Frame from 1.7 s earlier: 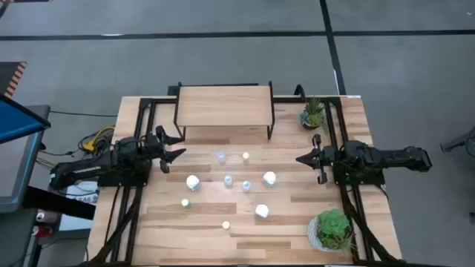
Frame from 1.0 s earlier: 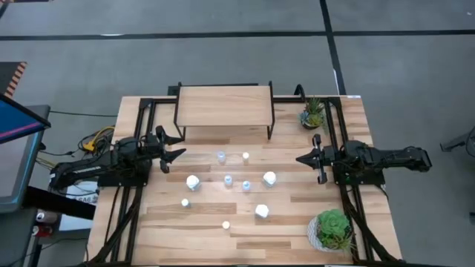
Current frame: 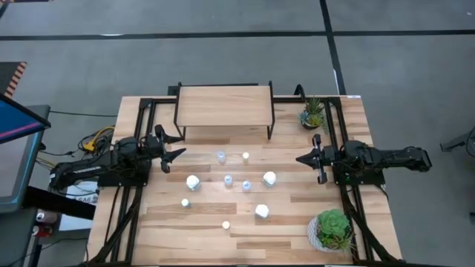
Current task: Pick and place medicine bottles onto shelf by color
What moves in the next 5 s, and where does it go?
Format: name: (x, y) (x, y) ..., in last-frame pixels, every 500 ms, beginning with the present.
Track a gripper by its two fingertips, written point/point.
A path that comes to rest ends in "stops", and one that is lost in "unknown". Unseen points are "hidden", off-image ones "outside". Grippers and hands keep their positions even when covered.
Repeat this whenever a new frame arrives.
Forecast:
robot's left gripper: (185, 139)/(187, 149) (185, 140)/(186, 148) (185, 140)/(186, 145) (184, 138)/(185, 145) (184, 141)/(184, 149) (190, 146)/(190, 155) (195, 145)/(195, 155) stops
robot's right gripper: (296, 160)/(296, 159) (296, 159)/(296, 158) (298, 154)/(297, 152) (298, 154)/(298, 153) (319, 145)/(313, 139) (291, 148)/(289, 140) (268, 162)/(270, 154) (261, 171)/(264, 161) (258, 168)/(261, 156) (260, 171)/(263, 157) (259, 180)/(263, 167)

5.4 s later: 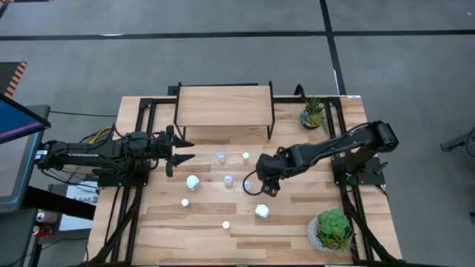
white square medicine bottle: hidden (269, 179) (269, 179) hidden hidden hidden hidden hidden (254, 143) (257, 100) (257, 96)
robot's right gripper: (266, 181)/(272, 169) (281, 188)/(285, 174) (276, 186)/(282, 174) (266, 184)/(272, 172) (264, 179)/(271, 168) (263, 180)/(271, 171) (263, 182)/(270, 172) (263, 181)/(266, 175) (253, 140)/(255, 133) (255, 101)/(258, 94) (256, 98)/(258, 91)

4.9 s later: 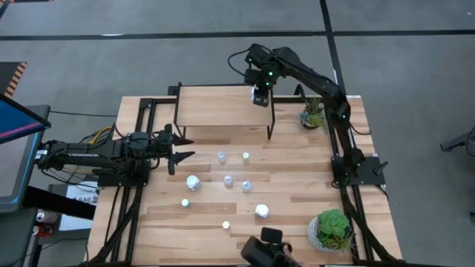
robot's right gripper: (256, 98)/(258, 91) (256, 100)/(259, 89) (255, 97)/(257, 86) (266, 94)/(270, 83) (290, 148)/(293, 136) (290, 210)/(291, 197) (284, 229)/(285, 216) (273, 216)/(278, 205) (266, 223)/(270, 213) (265, 215)/(269, 204) (258, 212)/(262, 202)

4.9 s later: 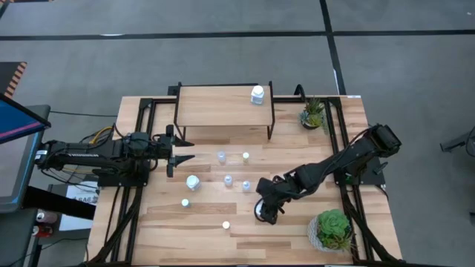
robot's right gripper: (260, 213)/(264, 202) (259, 206)/(265, 197) (258, 206)/(264, 196) (249, 217)/(254, 206) (253, 209)/(260, 197) (263, 218)/(271, 206) (267, 218)/(273, 205) (265, 218)/(270, 205) (259, 214)/(263, 201) (258, 216)/(263, 203) (257, 210)/(261, 202)

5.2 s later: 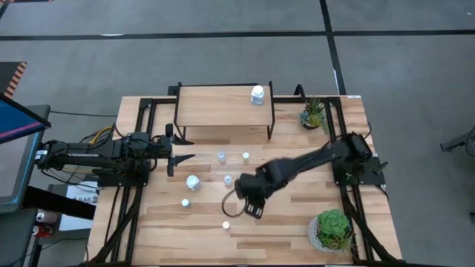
white square medicine bottle: hidden (252, 145) (260, 111) (258, 108) stops
robot's left gripper: (195, 144)/(195, 154) (195, 144)/(195, 154) (195, 144)/(195, 154) (195, 144)/(195, 154) (195, 144)/(195, 154) (195, 144)/(195, 154) (195, 144)/(195, 154) (193, 149)/(193, 159) (176, 174)/(177, 183) (177, 183)/(177, 192) (183, 180)/(185, 189)
robot's right gripper: (254, 201)/(257, 193) (253, 145)/(255, 137) (260, 114)/(261, 107) (260, 108)/(259, 100) (258, 110)/(258, 102) (257, 110)/(257, 99) (255, 104)/(255, 92) (263, 114)/(266, 103) (267, 137)/(271, 126) (285, 143)/(288, 133) (296, 157)/(299, 152)

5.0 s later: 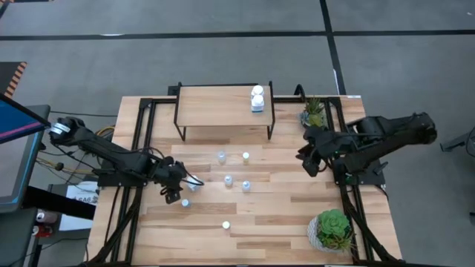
white square medicine bottle: (193, 182) (200, 182) (213, 176) (223, 170) (225, 169) (225, 169) hidden hidden hidden hidden hidden
robot's left gripper: (183, 180)/(185, 189) (199, 181)/(201, 189) (216, 170)/(218, 178) (215, 163)/(217, 172) (197, 159)/(199, 168) (181, 151)/(184, 161) (171, 148)/(173, 157) stops
robot's right gripper: (296, 157)/(299, 152) (296, 161)/(299, 156) (296, 161)/(299, 156) (296, 161)/(298, 156) (271, 168)/(273, 157) (238, 165)/(241, 150) (227, 176)/(225, 162) (227, 173)/(222, 160) stops

